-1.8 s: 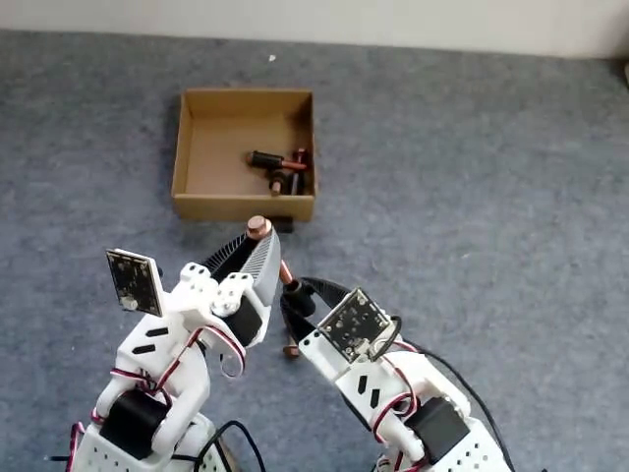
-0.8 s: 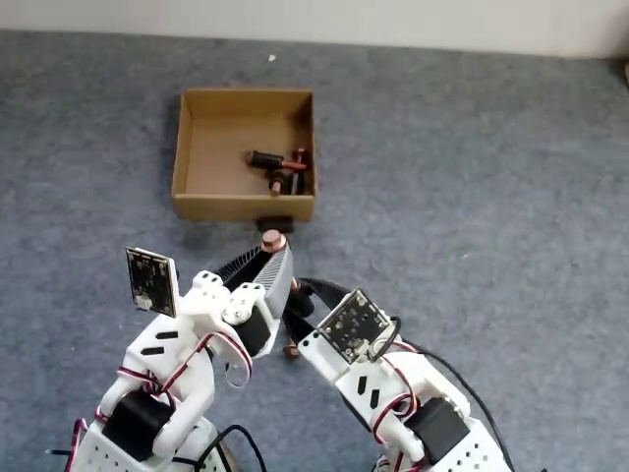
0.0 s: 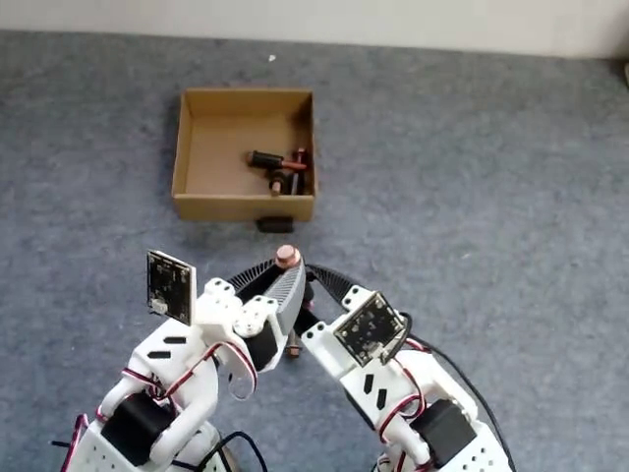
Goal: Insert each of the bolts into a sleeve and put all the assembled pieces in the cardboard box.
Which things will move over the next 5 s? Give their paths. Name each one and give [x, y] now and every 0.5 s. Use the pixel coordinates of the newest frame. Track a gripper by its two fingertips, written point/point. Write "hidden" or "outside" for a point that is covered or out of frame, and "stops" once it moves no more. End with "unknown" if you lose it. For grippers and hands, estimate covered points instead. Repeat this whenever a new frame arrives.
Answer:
copper bolt: [299, 280] [320, 273] [342, 269] [357, 271] [348, 253] [317, 203] [287, 154] hidden hidden hidden hidden
black sleeve: [302, 288] [320, 275] [339, 266] [353, 267] [344, 250] [314, 200] [284, 151] hidden hidden hidden hidden
left gripper: [278, 260]/[302, 259] [273, 256]/[294, 257] [237, 254]/[257, 253] [174, 266]/[194, 264] [155, 285]/[170, 286] [156, 290]/[171, 292] [158, 294]/[172, 298] stops
right gripper: [288, 286]/[306, 265] [304, 271]/[327, 253] [322, 261]/[348, 246] [337, 262]/[363, 249] [329, 245]/[355, 234] [300, 196]/[325, 188] [270, 147]/[295, 141] [264, 162]/[288, 153] [264, 194]/[286, 180] [263, 226]/[284, 207] [266, 232]/[284, 214]

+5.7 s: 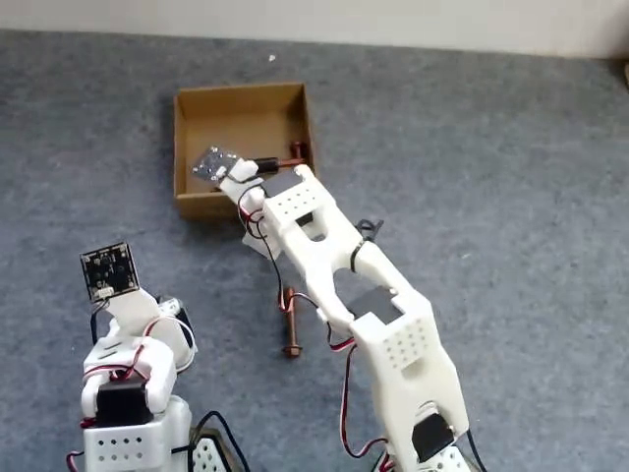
copper bolt: [291, 324] [291, 324] [291, 324] [291, 324] [291, 324] [291, 324] [291, 324] [271, 315] [236, 285] [225, 282] [221, 284]
left gripper: [160, 297]/[174, 300] [160, 297]/[174, 300] [160, 297]/[174, 300] [153, 284]/[172, 287] [193, 286]/[217, 288] [240, 298]/[266, 301] [271, 310]/[297, 314] [265, 305]/[277, 310] [226, 275]/[226, 289] [208, 260]/[211, 267] [195, 248]/[205, 245]
right gripper: [270, 233]/[283, 217] [294, 239]/[306, 226] [338, 272]/[354, 262] [395, 267]/[413, 264] [431, 261]/[450, 262] [439, 257]/[459, 260] stops

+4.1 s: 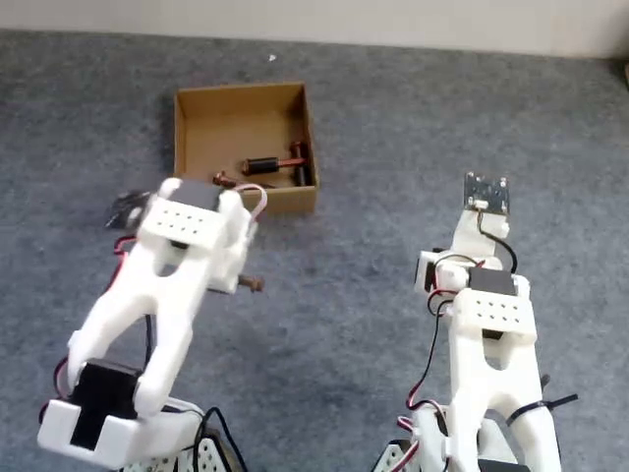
copper bolt: [229, 279] [224, 282] [220, 285] [216, 287] [216, 287] [216, 287] [217, 285] [217, 281] [217, 279] hidden hidden
left gripper: [218, 269]/[216, 285] [206, 257]/[210, 263] [193, 246]/[204, 240] [178, 239]/[198, 230] [178, 252]/[196, 265] [200, 260]/[206, 285] [213, 266]/[216, 289] [220, 270]/[222, 288] [213, 266]/[219, 280] [198, 245]/[211, 256] [201, 215]/[220, 220]
right gripper: [439, 258]/[459, 261] [439, 258]/[459, 261] [439, 258]/[459, 261] [439, 259]/[459, 262] [439, 258]/[459, 261] [439, 256]/[458, 259] [439, 255]/[459, 258] [441, 255]/[460, 258] [441, 257]/[461, 260] [427, 264]/[450, 266] [383, 268]/[410, 265]

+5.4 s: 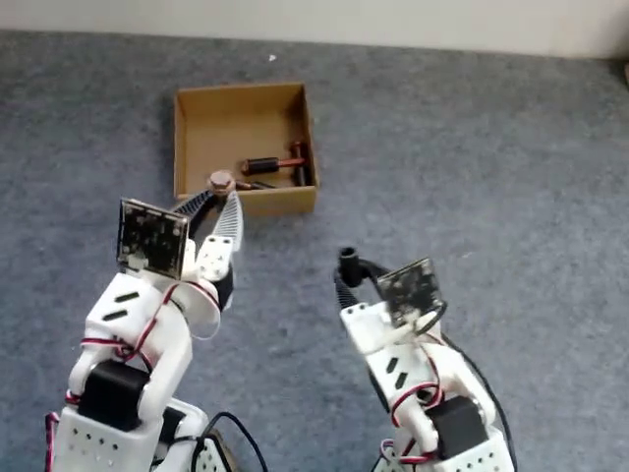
copper bolt: [225, 209] [275, 226] [311, 241] [311, 245] [312, 247] [311, 247] [298, 231] [308, 241] [313, 249] [311, 255] [322, 267]
black sleeve: [350, 266] [319, 272] [320, 273] [320, 277] [321, 279] [321, 279] [313, 269] [315, 269] [316, 269] [316, 267] [323, 266]
left gripper: [213, 191]/[235, 191] [268, 206]/[292, 207] [301, 220]/[324, 225] [301, 224]/[325, 228] [301, 226]/[325, 230] [300, 226]/[323, 230] [285, 208]/[309, 211] [297, 219]/[320, 224] [302, 227]/[328, 234] [296, 231]/[328, 237] [303, 241]/[335, 254]
right gripper: [335, 271]/[360, 261] [305, 277]/[328, 263] [306, 278]/[329, 263] [306, 282]/[328, 266] [307, 284]/[329, 268] [307, 284]/[329, 269] [299, 276]/[321, 258] [301, 276]/[324, 258] [303, 276]/[327, 257] [304, 274]/[330, 255] [310, 266]/[337, 251]

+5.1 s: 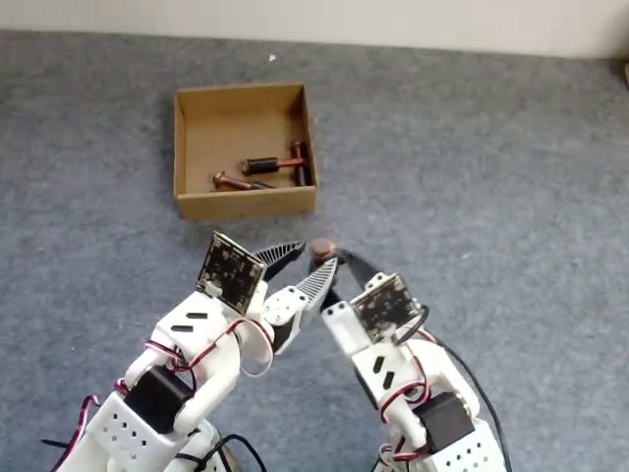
copper bolt: [324, 269] [364, 254] [359, 258] [333, 251] [299, 217] [265, 183] [252, 177] stops
black sleeve: [324, 265] [364, 250] [359, 254] [338, 254] hidden hidden hidden [259, 178] stops
left gripper: [306, 243]/[337, 258] [237, 233]/[269, 247] [150, 254]/[179, 261] [153, 286]/[178, 291] [155, 288]/[179, 294] [157, 291]/[180, 297] [158, 292]/[181, 298] [158, 292]/[181, 298] [158, 292]/[181, 298] [164, 295]/[185, 301] [186, 309]/[202, 314]
right gripper: [312, 265]/[338, 250] [350, 245]/[376, 239] [343, 251]/[369, 244] [317, 245]/[341, 231] [287, 203]/[311, 191] [257, 161]/[281, 152] [267, 148]/[286, 141] [317, 197]/[329, 193] [353, 251]/[364, 250] [356, 275]/[367, 274] [359, 323]/[370, 320]

